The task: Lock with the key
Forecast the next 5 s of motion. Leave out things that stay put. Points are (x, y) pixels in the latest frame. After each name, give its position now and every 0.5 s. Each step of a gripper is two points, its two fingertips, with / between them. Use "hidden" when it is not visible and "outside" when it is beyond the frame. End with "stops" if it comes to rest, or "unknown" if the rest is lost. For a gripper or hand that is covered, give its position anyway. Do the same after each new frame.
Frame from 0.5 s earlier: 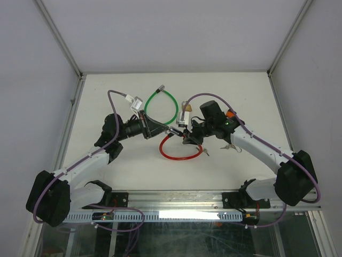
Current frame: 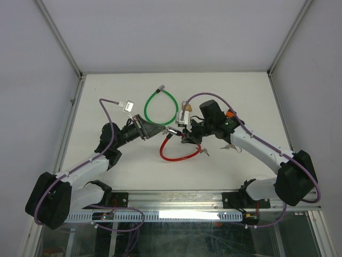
red cable lock: (180, 146) (180, 146) (181, 146) (181, 145) (182, 144) (179, 141) (162, 139) (143, 140) (136, 142) stops
small silver keys: (165, 130) (165, 130) (165, 131) (154, 123) (142, 118) (136, 132) (136, 138) stops
robot's left gripper: (164, 126)/(164, 126) (164, 129)/(165, 130) (165, 129)/(165, 130) (158, 126)/(158, 126) (141, 114)/(141, 114) (130, 127)/(131, 126) (124, 134)/(129, 126) (114, 123)/(122, 118) (120, 125)/(130, 122) (122, 100)/(133, 101) (123, 86)/(136, 93)
robot's right gripper: (182, 141)/(182, 139) (182, 142)/(182, 140) (183, 143)/(184, 141) (185, 142)/(185, 140) (186, 142)/(186, 141) (185, 140)/(185, 139) (166, 133)/(167, 132) (138, 131)/(138, 130) (145, 130)/(151, 122) (184, 105)/(198, 88) (208, 98)/(228, 82)

